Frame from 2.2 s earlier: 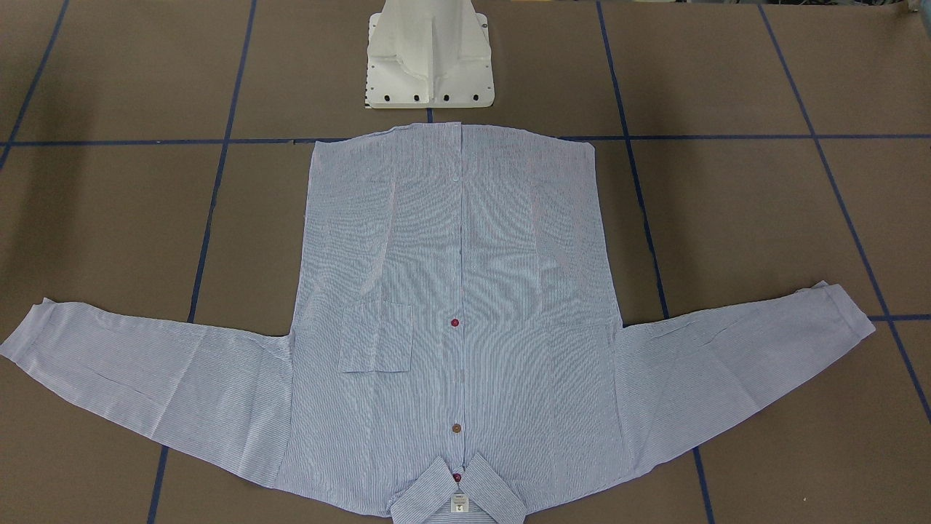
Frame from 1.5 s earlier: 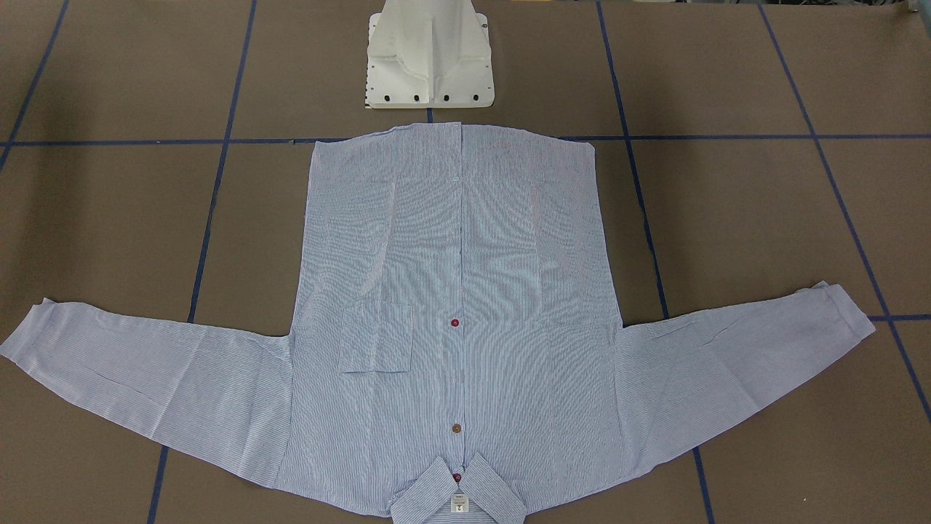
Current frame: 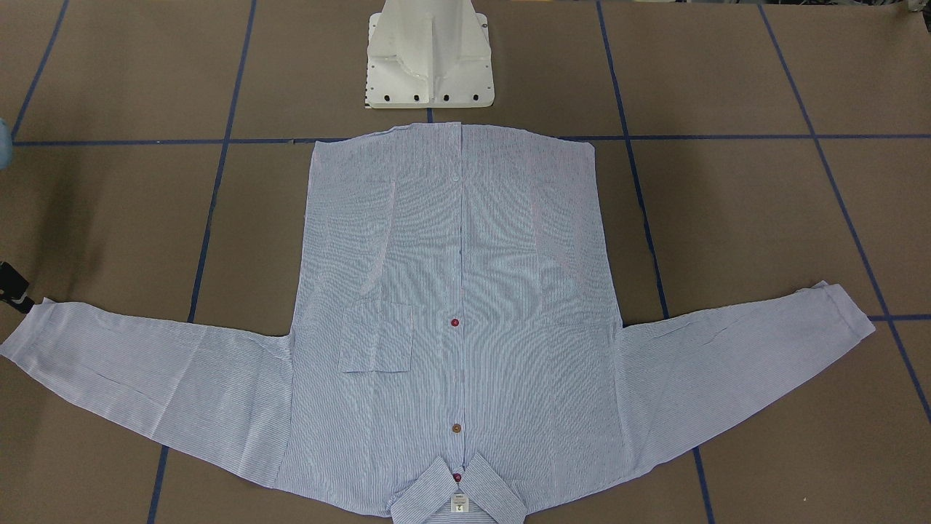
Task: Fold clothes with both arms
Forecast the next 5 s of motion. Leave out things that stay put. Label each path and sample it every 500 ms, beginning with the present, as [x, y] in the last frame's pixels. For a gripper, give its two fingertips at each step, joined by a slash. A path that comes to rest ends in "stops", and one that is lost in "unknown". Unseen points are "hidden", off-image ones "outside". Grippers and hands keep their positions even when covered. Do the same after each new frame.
light blue striped shirt: [454, 341] [454, 341] [454, 341] [454, 341] [455, 341] [456, 341] [462, 340] [473, 340] [485, 339] [491, 338] [495, 336]
robot's right gripper: [29, 309]/outside [39, 310]/[5, 309] [49, 307]/[16, 307] [54, 307]/[22, 306] [56, 307]/[32, 306] [59, 310]/[58, 310] [115, 340]/[114, 340] [261, 356]/[260, 356] [413, 354]/[411, 354] [476, 341]/[475, 341] [506, 331]/[505, 331]

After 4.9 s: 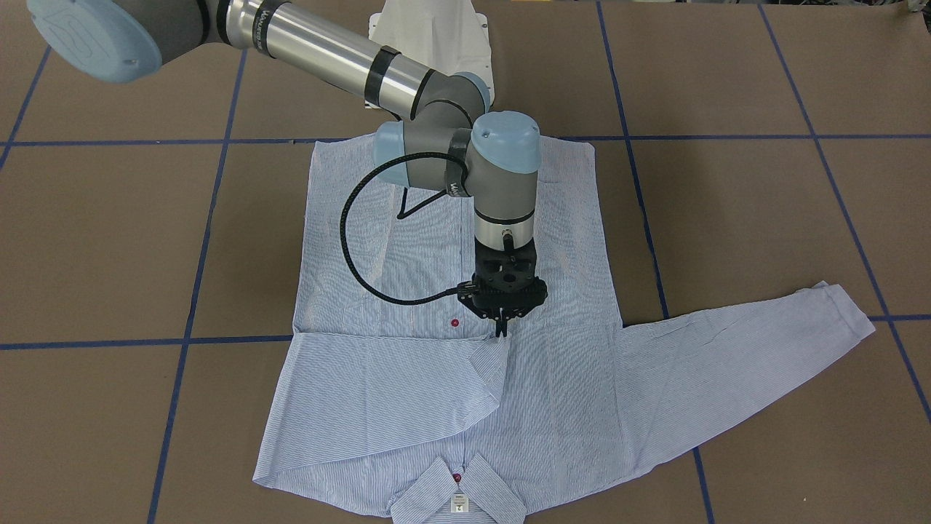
robot's right gripper: [500, 334]/[499, 334] [522, 326]/[521, 326] [549, 320]/[529, 322] [584, 309]/[529, 312] [551, 341]/[494, 346] [522, 353]/[468, 357] [528, 349]/[477, 349] [573, 339]/[521, 341] [602, 324]/[548, 328] [628, 298]/[574, 304] [601, 322]/[540, 324]

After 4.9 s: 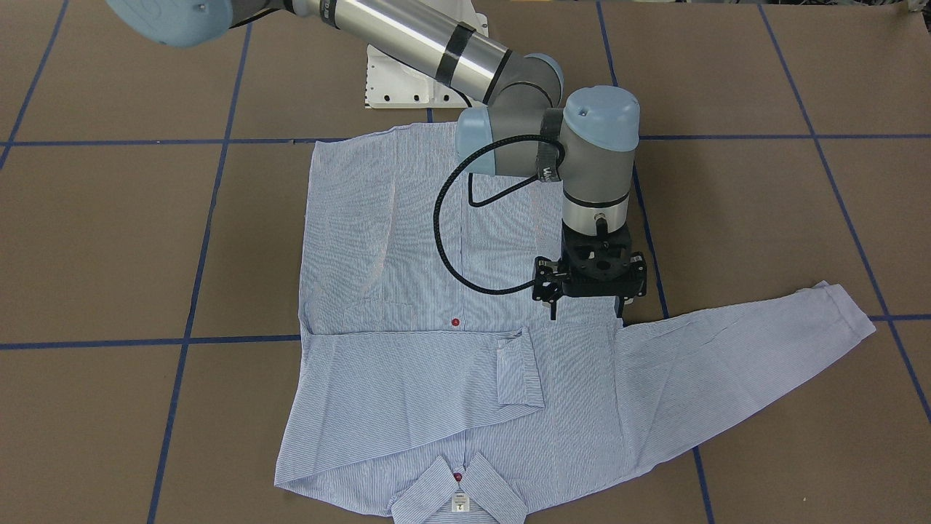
light blue striped shirt: [498, 335] [498, 335] [498, 335] [498, 335] [498, 335] [498, 335] [497, 335] [496, 335] [488, 334] [479, 333] [467, 330]
robot's left gripper: outside outside outside [928, 308]/[878, 301] [881, 311]/[838, 307] [864, 308]/[826, 305] [843, 307]/[819, 305] [811, 298]/[809, 298] [784, 310]/[782, 310] [691, 325]/[688, 325] [532, 302]/[530, 302]
robot's right gripper: [615, 314]/[556, 316] [513, 352]/[446, 357] [291, 387]/[211, 407] [55, 371]/outside [15, 351]/outside [15, 351]/outside [16, 349]/outside [17, 347]/outside stops

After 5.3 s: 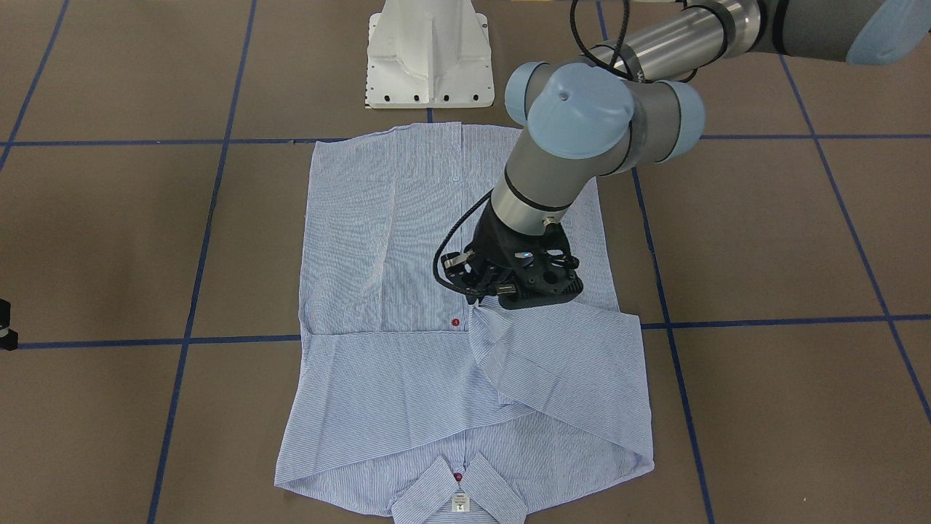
robot's left gripper: [472, 299]/[470, 299] [424, 292]/[422, 292] [395, 275]/[393, 275] [379, 251]/[350, 248] [384, 227]/[331, 219] [448, 208]/[396, 198] [549, 188]/[498, 174] [597, 173]/[548, 159] [595, 154]/[551, 143] [594, 143]/[554, 135] [599, 152]/[561, 147]
robot's right gripper: [13, 344]/outside [12, 343]/outside [12, 342]/outside [13, 342]/outside [52, 325]/outside [153, 248]/[85, 256] [220, 176]/[161, 180] [252, 128]/[199, 130] [278, 112]/[229, 110] [293, 104]/[245, 103] [294, 104]/[246, 102]

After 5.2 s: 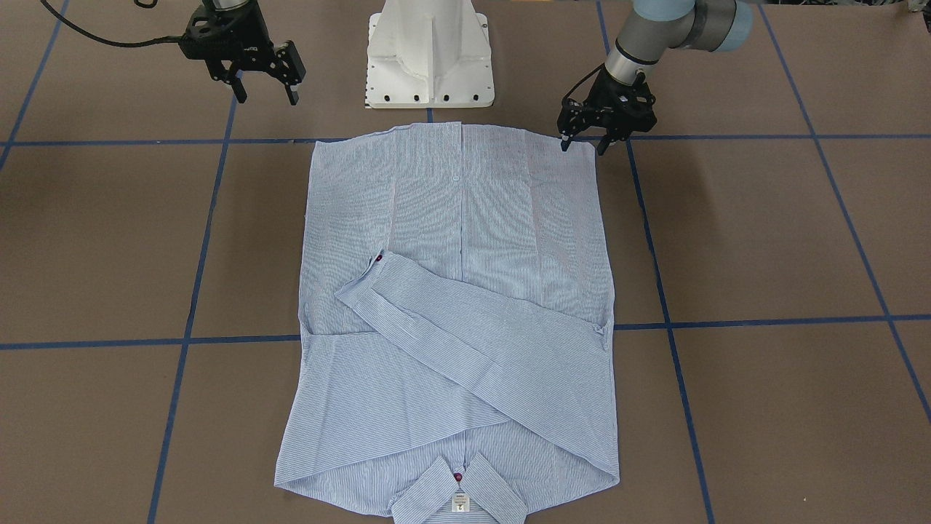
robot's left gripper: [598, 153]/[563, 149] [595, 156]/[570, 153] [596, 157]/[573, 155] [596, 157]/[575, 155] [584, 153]/[581, 153] [581, 151]/[580, 151] [577, 147]/[576, 147] stops
robot's right gripper: [294, 104]/[246, 103] [294, 105]/[246, 103] [293, 105]/[246, 103] [293, 105]/[245, 104] [290, 106]/[242, 104] [291, 115]/[246, 114] [310, 134]/[274, 134] [317, 150]/[292, 150] [325, 150]/[306, 150] [329, 147]/[312, 147] [328, 146]/[319, 146]

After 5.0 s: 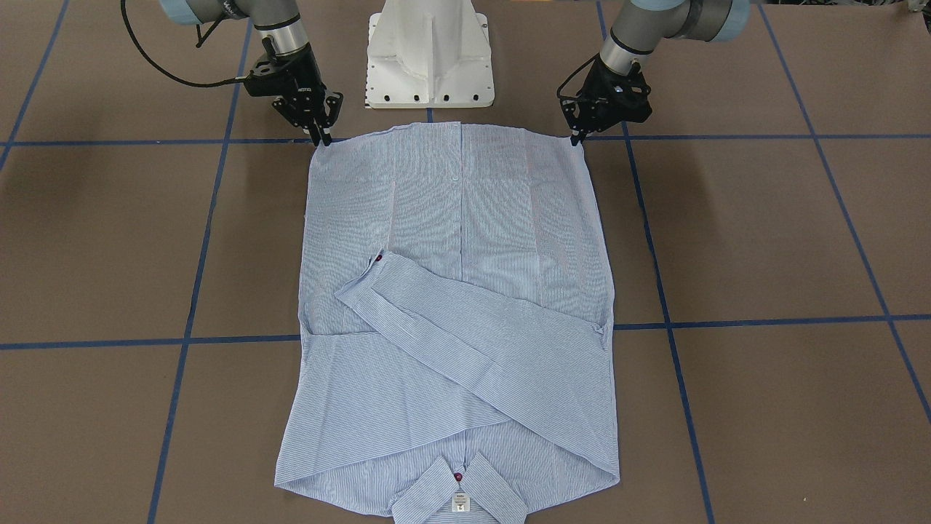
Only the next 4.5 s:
light blue striped shirt: [452, 323] [452, 323] [452, 310] [452, 271] [444, 233] [444, 245] [446, 270] [449, 302] [449, 308] [449, 313]
robot's left gripper: [574, 144]/[573, 144] [573, 143]/[573, 143] [568, 134]/[567, 134] [549, 66]/[549, 66] [538, 17]/[538, 17] [541, 69]/[540, 69] [580, 154]/[579, 154] [614, 240]/[614, 240] [611, 311]/[611, 311] [612, 336]/[611, 336]
robot's right gripper: [329, 146]/[319, 146] [327, 146]/[325, 146] [325, 141]/[325, 141] [315, 86]/[315, 86] [291, 35]/[290, 35] [284, 85]/[284, 85] [269, 163]/[269, 163] [268, 242]/[268, 241] [288, 318]/[288, 318] [289, 355]/[289, 355]

